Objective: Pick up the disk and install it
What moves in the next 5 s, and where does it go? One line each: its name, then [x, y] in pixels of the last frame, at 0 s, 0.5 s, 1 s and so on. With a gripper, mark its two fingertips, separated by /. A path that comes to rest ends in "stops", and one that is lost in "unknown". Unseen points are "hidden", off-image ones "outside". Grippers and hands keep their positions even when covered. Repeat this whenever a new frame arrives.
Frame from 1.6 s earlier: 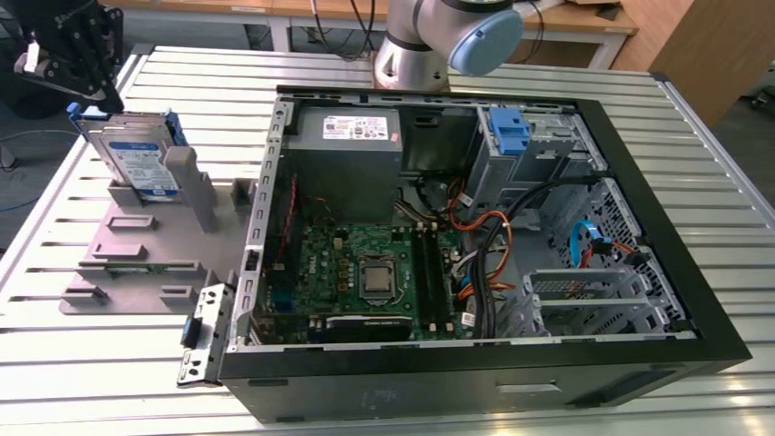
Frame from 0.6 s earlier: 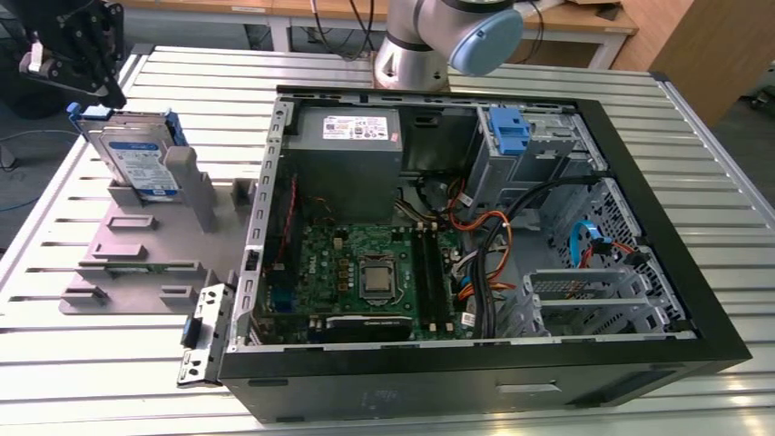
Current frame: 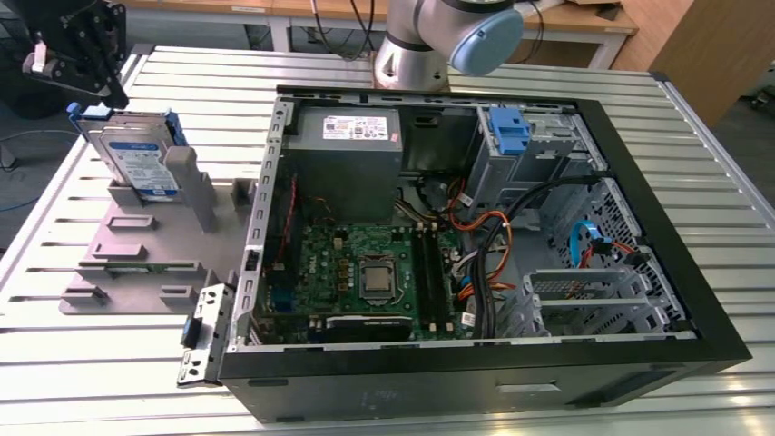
black two-finger gripper: [117, 108]/[124, 104] [120, 110]/[126, 106] [121, 112]/[127, 107] [121, 113]/[127, 108] [121, 113]/[127, 108] [121, 113]/[127, 108] [121, 113]/[127, 108] [120, 114]/[128, 106] [115, 119]/[130, 100] [110, 123]/[132, 94] [108, 126]/[134, 93]

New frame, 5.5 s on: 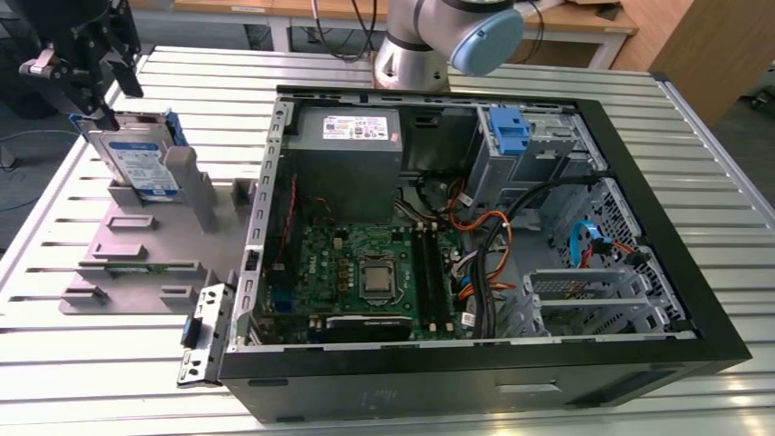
black two-finger gripper: [110, 130]/[136, 97] [112, 133]/[137, 100] [115, 137]/[138, 103] [117, 141]/[137, 105] [118, 143]/[136, 107] [118, 144]/[136, 109] stops

